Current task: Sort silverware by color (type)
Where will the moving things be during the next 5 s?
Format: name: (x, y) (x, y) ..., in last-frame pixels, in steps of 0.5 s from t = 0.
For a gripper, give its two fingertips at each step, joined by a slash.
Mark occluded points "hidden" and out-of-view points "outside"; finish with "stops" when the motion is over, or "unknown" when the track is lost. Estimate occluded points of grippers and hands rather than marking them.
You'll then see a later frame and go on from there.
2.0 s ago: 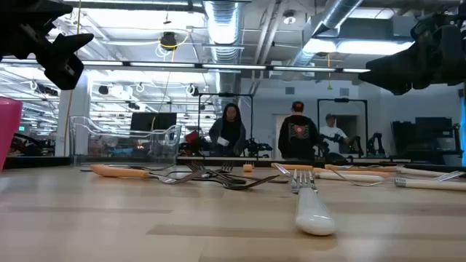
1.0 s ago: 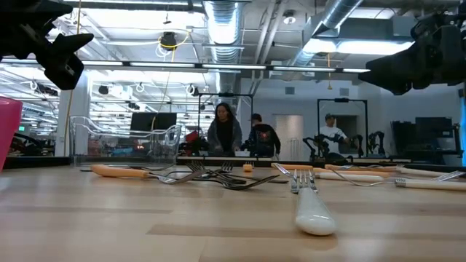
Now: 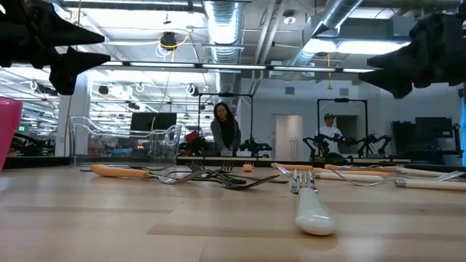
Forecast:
white-handled fork: (405, 183) (405, 183) (405, 183) (405, 183) (405, 183) (405, 183) (405, 183) (405, 183) (405, 183) (404, 182) (328, 124)
robot's left gripper: (109, 58)/(104, 42) (110, 62)/(107, 46) (110, 48)/(107, 30) (104, 16)/outside (103, 18)/(102, 1) (103, 21)/(103, 5) (103, 23)/(103, 7) (104, 26)/(103, 11) stops
robot's right gripper: (365, 64)/(358, 79) (364, 57)/(358, 80) (357, 68)/(357, 88) (358, 34)/(360, 53) (350, 62)/(353, 72) (353, 85)/(350, 95) (395, 132)/(381, 136) (428, 190)/(407, 183) (434, 201)/(422, 197) (420, 189)/(416, 188) (321, 124)/(320, 125)

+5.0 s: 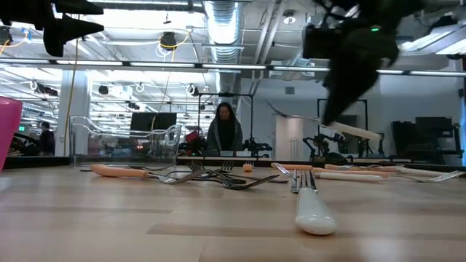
white-handled fork: (328, 124) (263, 86) (207, 64) (162, 67) (159, 92) (168, 107) (162, 122) (144, 151) (136, 162) stops
robot's right gripper: (321, 124)/(320, 125) (239, 71)/(241, 73) (194, 54)/(196, 55) (160, 67)/(162, 68) (154, 92)/(156, 93) (165, 105)/(168, 106) (166, 107)/(170, 108) (162, 103)/(172, 107) (195, 55)/(201, 59) (272, 26)/(275, 31) (348, 43)/(349, 46)

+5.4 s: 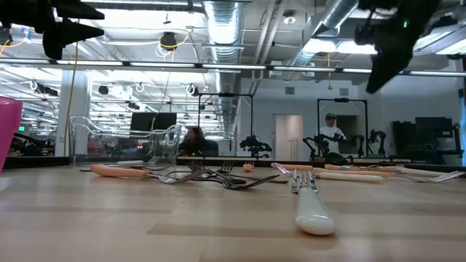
orange-handled fork: (373, 169) (373, 169) (373, 169) (373, 169) (373, 169) (380, 168) (366, 153) (338, 135) (319, 122) (315, 94) (374, 39)
white-handled fork: (406, 171) (406, 171) (406, 171) (406, 171) (407, 171) (407, 170) (415, 170) (424, 171) stops
robot's right gripper: (366, 94)/(369, 94) (358, 127)/(360, 125) (365, 161)/(360, 155) (360, 173)/(356, 167) (360, 174)/(358, 169) (360, 171)/(360, 171) (349, 155)/(349, 154) (315, 126)/(316, 126) (295, 110)/(295, 111) (294, 76)/(294, 77) (334, 10)/(333, 13)

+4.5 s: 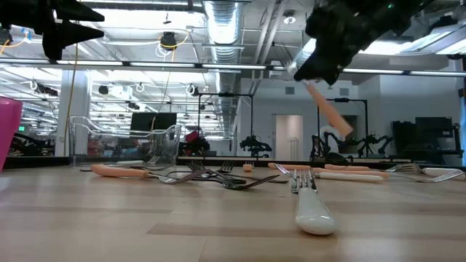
orange-handled fork: (315, 94) (374, 39) hidden hidden hidden hidden hidden hidden hidden hidden hidden
robot's left gripper: (104, 34)/(104, 20) (104, 34)/(104, 20) (104, 34)/(104, 20) (103, 37)/(104, 25) (102, 45)/(104, 33) stops
robot's right gripper: (294, 76)/(294, 77) (334, 10)/(333, 13) outside outside outside outside outside outside outside outside outside

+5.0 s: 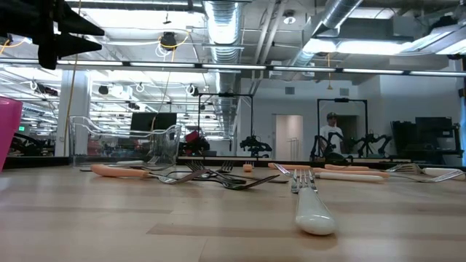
robot's right gripper: outside outside (319, 51)/(318, 63) (228, 99)/(234, 105) (198, 144)/(206, 144) (203, 155)/(212, 153) (209, 162)/(218, 160) (204, 173)/(216, 171) (210, 172)/(211, 172) (220, 136)/(223, 136) (220, 171)/(227, 165)

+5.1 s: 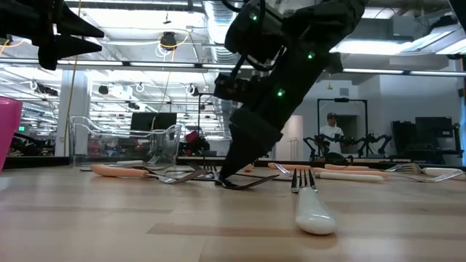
black metal fork: (239, 175) (239, 175) (240, 174) (234, 170) (204, 150) (194, 125) (197, 95) (179, 70) (150, 16) hidden hidden
black metal fork: (216, 175) (217, 176) (218, 176) (214, 173) (191, 160) (175, 146) (164, 131) (195, 168) stops
robot's right gripper: (222, 175)/(229, 169) (226, 178)/(229, 175) (237, 180)/(237, 180) (231, 172)/(231, 172) (208, 147)/(208, 148) (190, 127)/(190, 128) (180, 88)/(180, 89) (168, 67)/(168, 68) outside outside outside

